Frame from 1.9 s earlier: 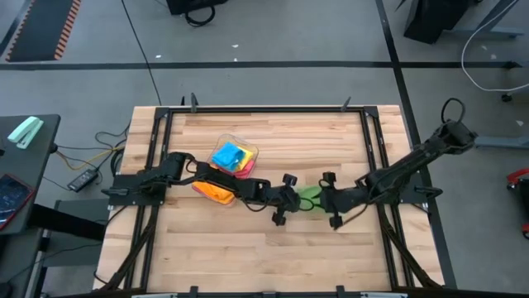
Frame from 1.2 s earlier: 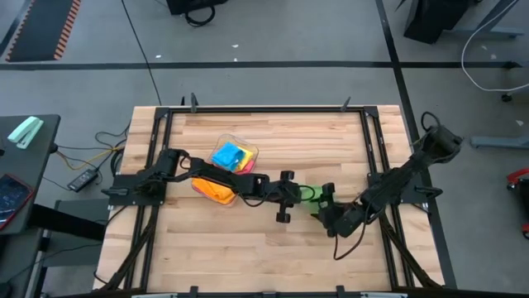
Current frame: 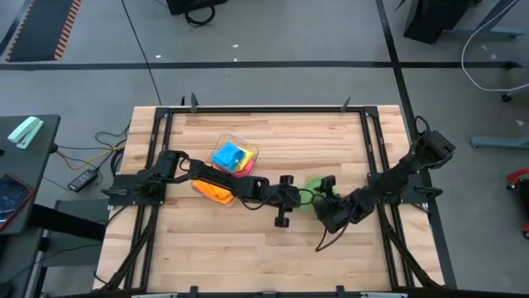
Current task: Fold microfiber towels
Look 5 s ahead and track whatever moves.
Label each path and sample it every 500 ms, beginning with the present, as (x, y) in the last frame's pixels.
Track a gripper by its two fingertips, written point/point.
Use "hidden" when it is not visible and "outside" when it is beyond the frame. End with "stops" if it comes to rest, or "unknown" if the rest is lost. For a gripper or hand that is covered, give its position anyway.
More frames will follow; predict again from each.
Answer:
green microfiber towel: (315, 194) (313, 194) (308, 196) (304, 197) (301, 200) (292, 201) (264, 195) (239, 187) (234, 189) (234, 192) (230, 187)
robot's left gripper: (300, 204)/(300, 205) (300, 205)/(299, 211) (303, 193)/(303, 211) (303, 183)/(305, 201) (305, 194)/(305, 204) (294, 199)/(294, 201) (252, 197)/(252, 199) (224, 179)/(225, 180) (229, 192)/(229, 193) (231, 191)/(231, 192) (226, 185)/(226, 186)
robot's right gripper: (315, 202)/(314, 188) (316, 197)/(316, 192) (313, 193)/(314, 191) (310, 193)/(311, 191) (311, 200)/(312, 198) (317, 206)/(316, 198) (320, 194)/(321, 185) stops

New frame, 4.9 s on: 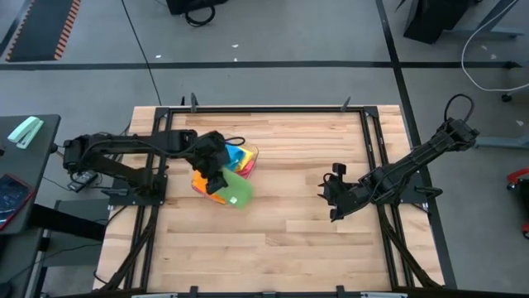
green microfiber towel: (231, 188) (223, 182) stops
robot's left gripper: (228, 186)/(228, 187) (215, 180)/(216, 181) (211, 179)/(215, 189) (210, 161)/(216, 173) (205, 168)/(210, 179) (212, 152)/(217, 168) (227, 155)/(229, 168) (227, 162)/(227, 170) (217, 162)/(218, 162) (214, 169)/(214, 170) (214, 170)/(215, 173)
robot's right gripper: (318, 194)/(319, 186) (317, 195)/(317, 186) (316, 195)/(317, 187) (316, 195)/(316, 187) (316, 195)/(316, 187) (316, 196)/(317, 188) (318, 190)/(317, 185) (329, 188)/(328, 183) (333, 179)/(332, 176) (328, 173)/(328, 171) (328, 171)/(328, 169)

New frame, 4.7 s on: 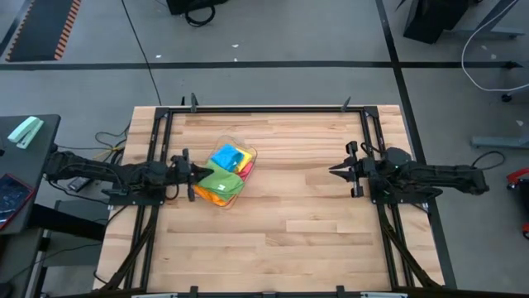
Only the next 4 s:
robot's left gripper: (214, 172)/(214, 172) (214, 169)/(215, 174) (214, 169)/(215, 173) (214, 169)/(215, 174) (211, 160)/(211, 165) (201, 173)/(200, 178) stops

